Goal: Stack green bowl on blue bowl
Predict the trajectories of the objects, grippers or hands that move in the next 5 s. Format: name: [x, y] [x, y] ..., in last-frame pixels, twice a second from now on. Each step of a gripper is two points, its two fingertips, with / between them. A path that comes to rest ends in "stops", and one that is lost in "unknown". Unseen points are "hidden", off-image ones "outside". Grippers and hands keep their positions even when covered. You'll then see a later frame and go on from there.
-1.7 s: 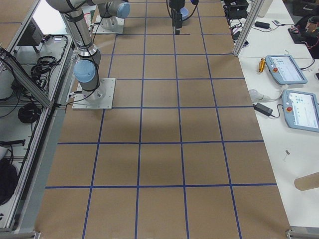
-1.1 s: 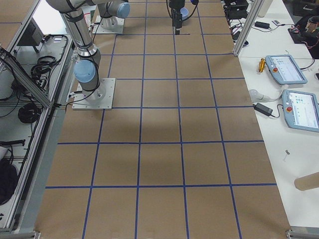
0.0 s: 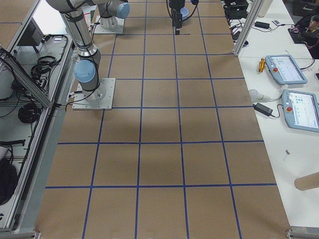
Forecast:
robot's left gripper: outside outside outside outside outside [177, 5]/[176, 5] [175, 8]/[174, 8] [173, 9]/[172, 10] [174, 7]/[171, 10] outside/[171, 5] outside

